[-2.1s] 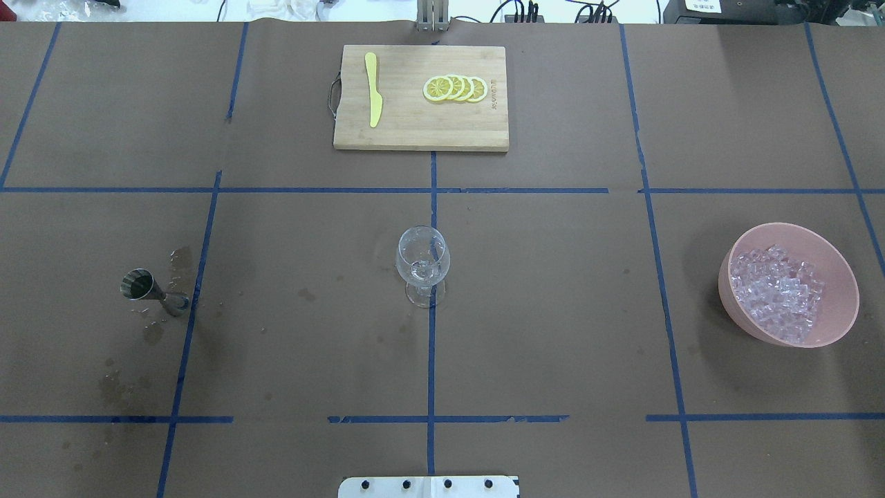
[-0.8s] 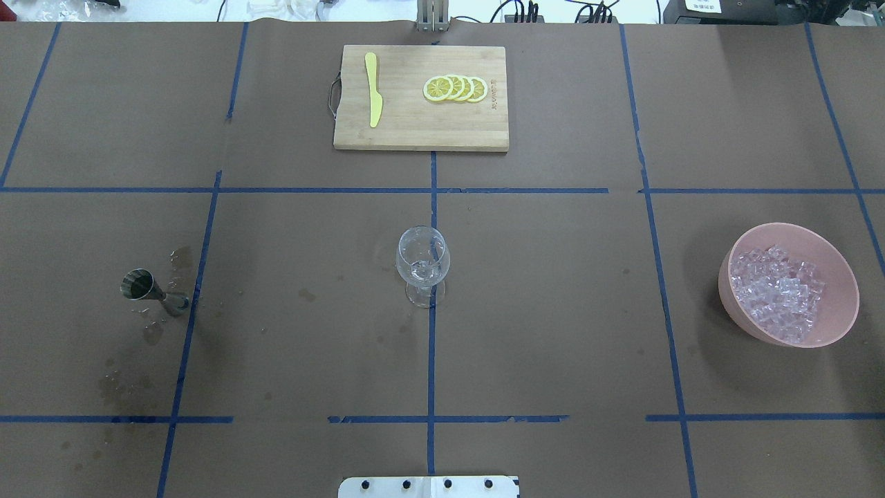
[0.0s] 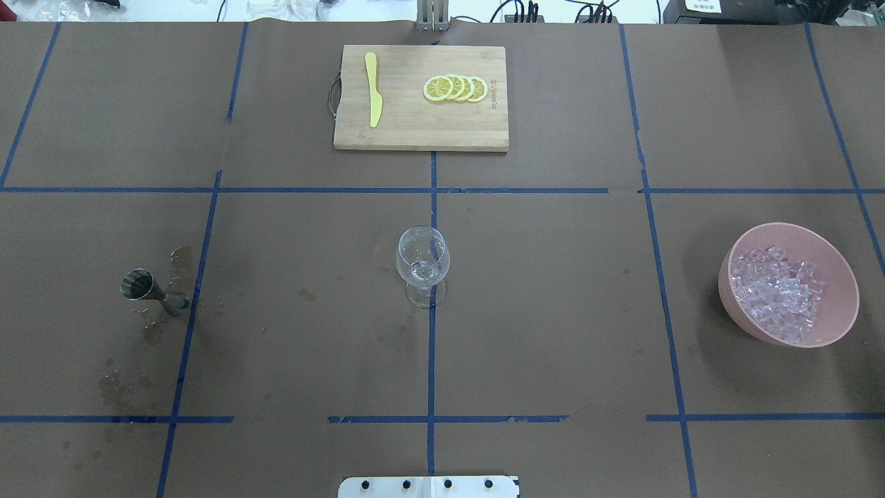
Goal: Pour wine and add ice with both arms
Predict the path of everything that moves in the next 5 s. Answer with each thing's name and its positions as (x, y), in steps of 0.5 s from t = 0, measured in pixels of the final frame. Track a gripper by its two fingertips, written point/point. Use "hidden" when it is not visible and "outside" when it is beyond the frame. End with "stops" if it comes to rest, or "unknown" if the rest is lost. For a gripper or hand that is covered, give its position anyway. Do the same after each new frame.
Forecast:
robot's left gripper: outside outside/(15, 154) (38, 182)/(93, 201) (78, 241)/(133, 253) (91, 263)/(146, 273) (114, 278)/(169, 289) (133, 289)/(182, 299) (153, 288)/(173, 292) (152, 287)/(172, 291) (156, 287)/(168, 289) (152, 279)/(164, 282)

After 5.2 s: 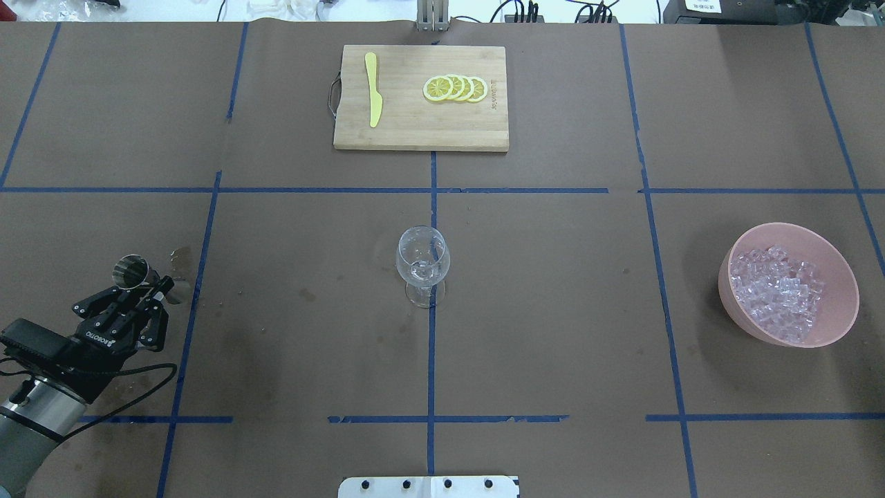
steel jigger: (147, 279) (198, 254) (271, 223) (328, 212) (362, 201) (372, 212) (378, 223) (375, 221) (372, 219) stops
robot's left gripper: (157, 274)/(169, 279) (200, 247)/(211, 253) (281, 219)/(293, 226) (341, 207)/(353, 215) (354, 190)/(364, 199) (365, 200)/(373, 210) (374, 208)/(379, 219) (373, 206)/(376, 216) (370, 203)/(373, 213) stops

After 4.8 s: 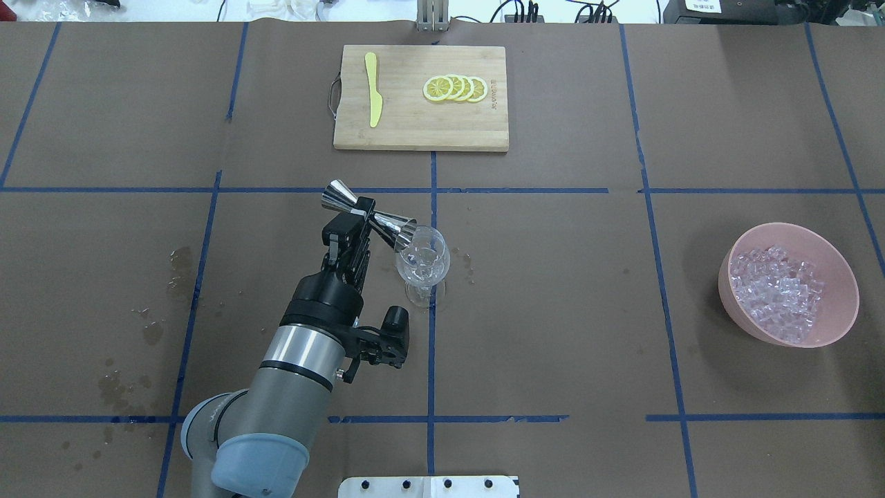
steel jigger: (369, 216) (365, 213) (363, 208) (348, 194) (302, 200) (232, 213) (189, 227) (145, 242) (118, 254) (132, 261) (147, 267)
robot's left gripper: (368, 200)/(369, 210) (365, 198)/(365, 207) (359, 187)/(361, 197) (340, 176)/(344, 186) (299, 188)/(307, 198) (217, 197)/(226, 209) (104, 223)/(116, 235) (125, 250)/(135, 259) (114, 244)/(124, 249) (132, 246)/(143, 249) (150, 263)/(161, 266)

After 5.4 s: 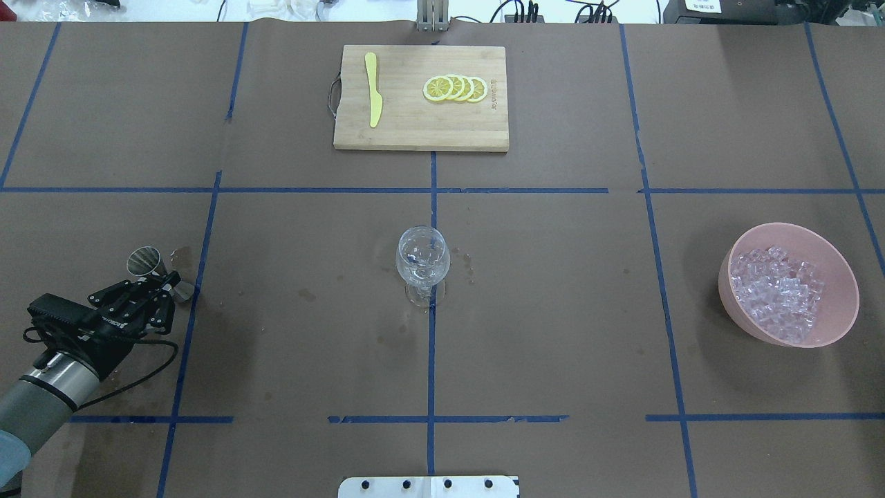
robot's left gripper: (164, 271)/(174, 274) (166, 275)/(177, 279) (158, 273)/(184, 282) (134, 260)/(182, 274) (104, 239)/(158, 251) (105, 212)/(155, 235) (37, 121)/(90, 153) outside outside outside outside

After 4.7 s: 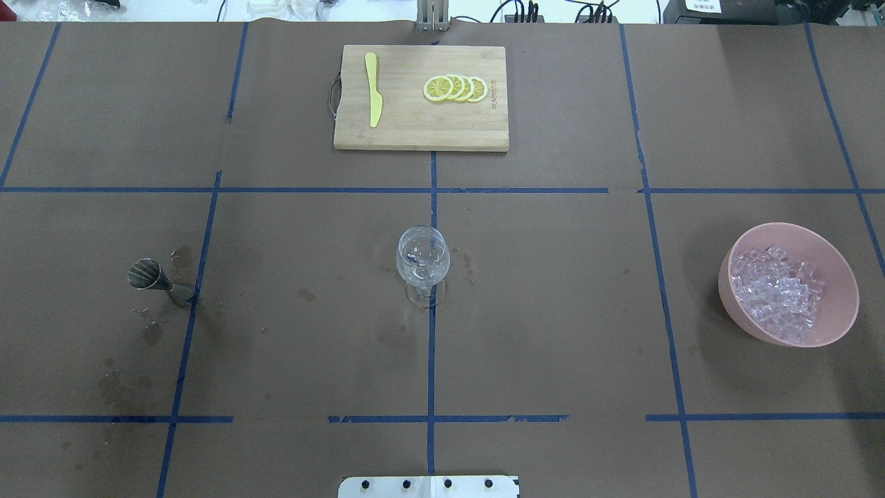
clear ice cube: (780, 295) (780, 295) (780, 295) (780, 295) (780, 295) (780, 295) (780, 295) (782, 292) (775, 276) (724, 246) (634, 212)
robot's right gripper: outside (868, 222)/outside (786, 254)/(838, 259) (754, 281)/(798, 283) (751, 288)/(791, 288) (756, 289)/(785, 287) (755, 289)/(783, 286) (761, 288)/(778, 286) (764, 275)/(779, 274) (716, 245)/(731, 244) (623, 221)/(641, 220)

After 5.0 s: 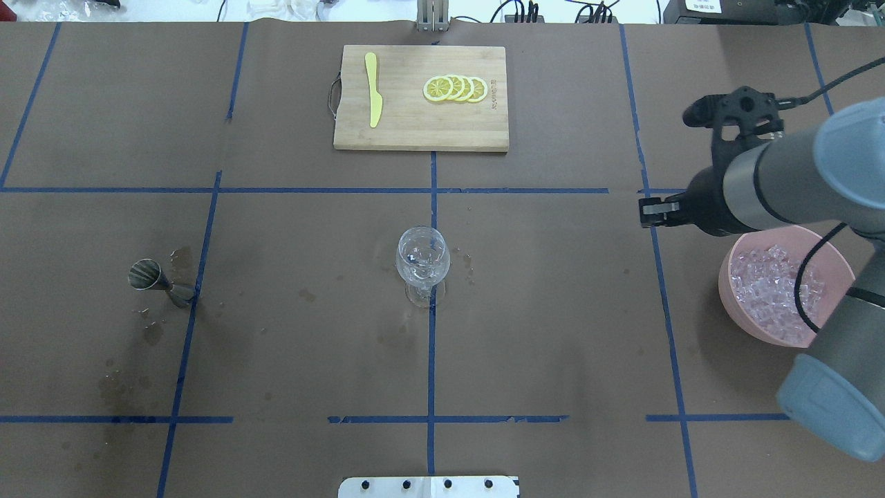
clear ice cube: (643, 212) (528, 217) hidden hidden hidden hidden hidden (423, 263) stops
robot's right gripper: (633, 221)/(650, 220) (504, 236)/(524, 236) (418, 242)/(438, 243) (402, 241)/(422, 242) (397, 243)/(425, 244) (379, 244)/(445, 245) (456, 210)/(520, 204) (642, 166)/(701, 147) (847, 193)/outside outside outside

